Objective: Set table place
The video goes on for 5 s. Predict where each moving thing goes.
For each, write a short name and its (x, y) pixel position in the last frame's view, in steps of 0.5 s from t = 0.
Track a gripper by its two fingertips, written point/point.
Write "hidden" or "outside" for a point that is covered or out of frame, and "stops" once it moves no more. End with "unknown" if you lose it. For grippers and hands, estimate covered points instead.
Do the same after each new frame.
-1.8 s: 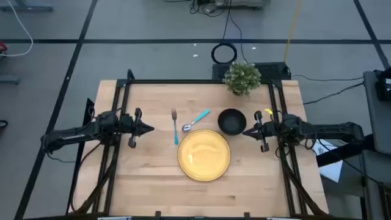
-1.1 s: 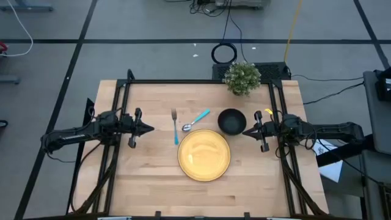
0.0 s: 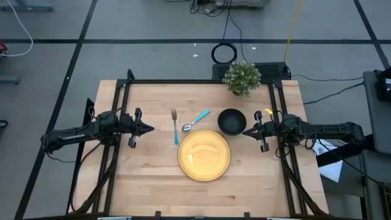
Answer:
robot's right gripper: (242, 134)/(242, 134) (242, 134)/(242, 134) (242, 134)/(242, 134) (242, 134)/(242, 134) (242, 134)/(242, 134) (242, 134)/(242, 134) (243, 132)/(243, 132) (243, 132)/(243, 132) (243, 132)/(243, 132) (243, 131)/(243, 131) (245, 123)/(245, 123)

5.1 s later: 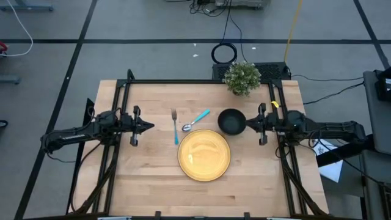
robot's right gripper: (244, 120)/(244, 120) (246, 100)/(246, 100) (244, 101)/(244, 101) (242, 108)/(242, 108) (239, 112)/(239, 112) (238, 112)/(238, 112) (238, 113)/(239, 111) (238, 117)/(242, 110) (237, 118)/(241, 112) (236, 118)/(240, 112) (237, 117)/(238, 115)

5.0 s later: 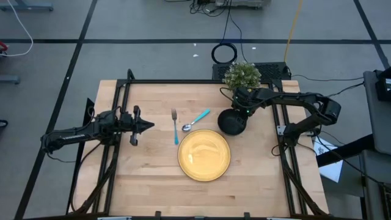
black bowl: (232, 122) (235, 124) (234, 124) (231, 119) (233, 117) (233, 121) (226, 129) (216, 134) (211, 140) (209, 143) (207, 147)
robot's right gripper: (237, 117)/(238, 115) (238, 116)/(238, 116) (234, 111)/(234, 111) (233, 107)/(233, 107) (233, 104)/(233, 104) (234, 108)/(234, 108) (226, 116)/(226, 116) (213, 121)/(213, 121) (207, 128)/(207, 128) (206, 128)/(206, 128) (204, 134)/(204, 134)

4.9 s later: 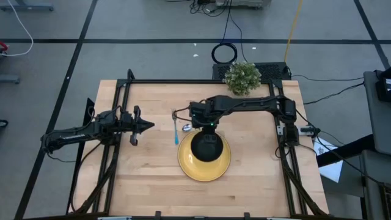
black bowl: (207, 146) (206, 151) (206, 155) stops
robot's right gripper: (204, 133)/(204, 133) (202, 138)/(202, 138) (202, 142)/(202, 142) (202, 142)/(202, 142) (201, 140)/(201, 140) (199, 139)/(199, 139) (200, 139)/(200, 139) (202, 140)/(202, 140) (201, 140)/(201, 140) (202, 140)/(202, 140) (204, 142)/(204, 142)

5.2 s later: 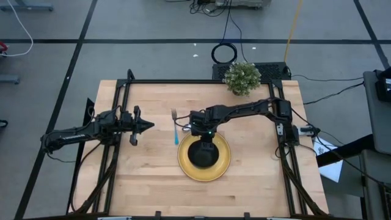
robot's right gripper: (204, 141)/(204, 141) (207, 140)/(207, 140) (210, 138)/(210, 138) (208, 139)/(208, 139) (209, 138)/(209, 138) (211, 138)/(211, 138) (212, 139)/(212, 139) stops

